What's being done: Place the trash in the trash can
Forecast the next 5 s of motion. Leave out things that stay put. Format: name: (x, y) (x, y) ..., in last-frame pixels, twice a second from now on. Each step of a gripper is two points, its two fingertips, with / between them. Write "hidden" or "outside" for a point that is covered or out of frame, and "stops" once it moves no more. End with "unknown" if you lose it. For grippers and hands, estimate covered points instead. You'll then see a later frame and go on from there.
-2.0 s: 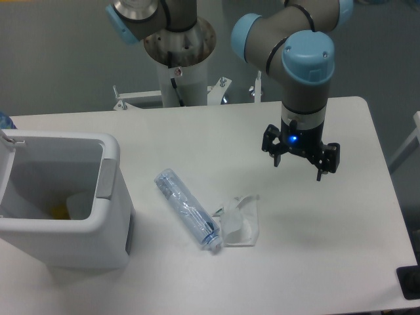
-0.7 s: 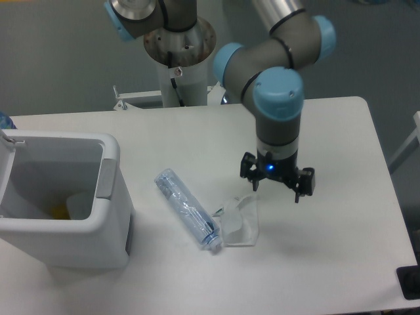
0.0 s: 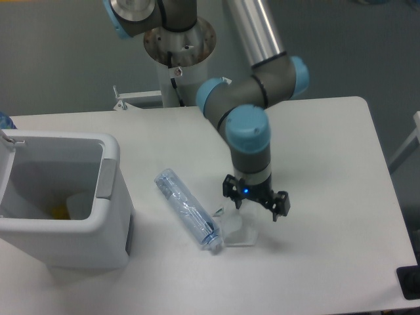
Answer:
white plastic wrapper: (239, 221) (239, 223) (240, 228) (247, 234) (257, 240) (245, 247) (212, 236) (151, 215) (91, 194) (71, 199) (77, 206)
gripper: (276, 217)/(242, 206) (262, 223)/(231, 210) (244, 224)/(236, 220) (238, 227)/(238, 227) (249, 231)/(249, 231) (230, 238)/(230, 238) (201, 225)/(201, 225) (147, 200)/(147, 200) (73, 174)/(69, 173) (77, 177)/(32, 153) (106, 191)/(58, 168)

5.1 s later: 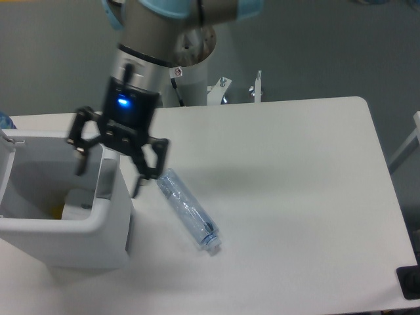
clear plastic bottle: (188, 209) (188, 209) (188, 209) (188, 209) (188, 209) (188, 209) (188, 209) (188, 210) (190, 214) (193, 224) (195, 222)
gripper: (129, 195)/(81, 174) (209, 213)/(162, 202) (219, 223)/(176, 215) (231, 229)/(192, 227) (232, 237)/(196, 242) (235, 239)/(202, 249) (232, 240)/(204, 251) (226, 244)/(210, 251) (224, 252)/(216, 255) (230, 265)/(221, 268) (246, 268)/(236, 271)

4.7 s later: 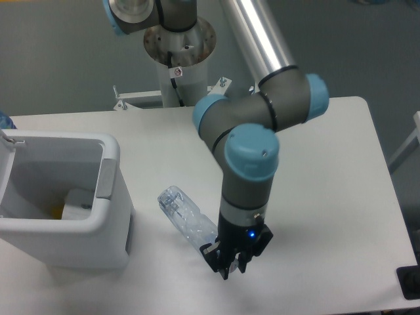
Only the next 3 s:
clear plastic bottle: (196, 228) (194, 217) (178, 210) (127, 202) (69, 198) (80, 199) (82, 197)
gripper: (236, 270)/(227, 273) (244, 257)/(234, 259) (236, 248)/(223, 249) (183, 239)/(168, 238) (111, 244)/(85, 241) (99, 239)/(35, 224) (156, 248)/(99, 236)

